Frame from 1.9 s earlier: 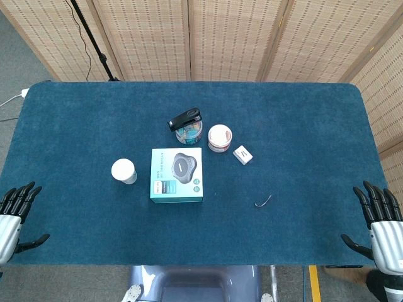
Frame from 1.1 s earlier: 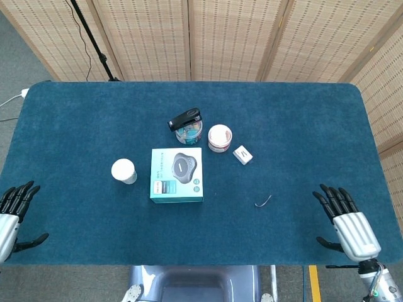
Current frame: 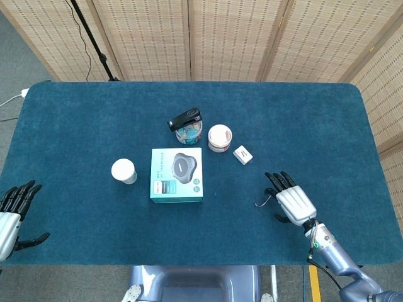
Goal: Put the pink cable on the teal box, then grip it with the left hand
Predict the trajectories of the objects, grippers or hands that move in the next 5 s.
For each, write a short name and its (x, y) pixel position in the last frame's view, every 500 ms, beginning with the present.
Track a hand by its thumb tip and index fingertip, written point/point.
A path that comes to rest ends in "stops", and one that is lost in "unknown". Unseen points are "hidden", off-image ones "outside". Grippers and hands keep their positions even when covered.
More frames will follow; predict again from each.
pink cable strip: (264, 203) (264, 203) (264, 203) (264, 203) (265, 199) (259, 187) (236, 170) (216, 165) (208, 161) (199, 163) (190, 166)
left robot hand: (49, 234)/(41, 186) (49, 233)/(41, 185) (50, 234)/(42, 186) (50, 234)/(42, 186) (49, 234)/(42, 186) (48, 235)/(40, 186) (47, 234)/(38, 185) (46, 235)/(37, 185) (45, 234)/(36, 185) (43, 234)/(33, 184) (41, 234)/(31, 184)
right robot hand: (275, 215)/(266, 192) (274, 208)/(265, 191) (274, 203)/(268, 192) (272, 199)/(269, 193) (272, 197)/(269, 192) (266, 189)/(264, 183) (242, 170)/(239, 164) (222, 166)/(219, 160) (213, 163)/(210, 157) (204, 164)/(200, 159) (193, 168)/(190, 161)

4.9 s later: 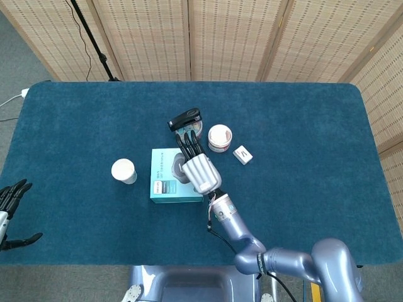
left robot hand: (42, 234)/(31, 184) (39, 234)/(28, 184) (40, 234)/(30, 184) (55, 229)/(50, 180) (83, 222)/(85, 173) (124, 207)/(122, 167) (168, 197)/(162, 167) (186, 195)/(179, 167) stops
right robot hand: (194, 168)/(191, 162) (191, 170)/(186, 158) (211, 157)/(203, 135) (261, 169)/(260, 132) (310, 195)/(321, 151) (339, 213)/(363, 171) (341, 212)/(367, 170) (347, 211)/(375, 169) (349, 210)/(377, 169) stops

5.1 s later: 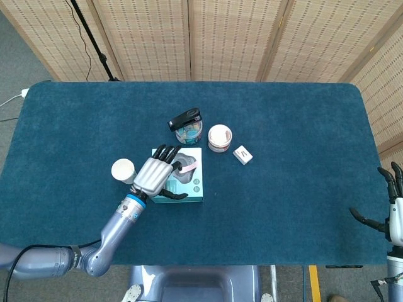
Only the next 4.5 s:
robot's left hand: (183, 173) (183, 173) (186, 176) (184, 172) (183, 174) (183, 177) (179, 173) (181, 175) (182, 175) (176, 167)

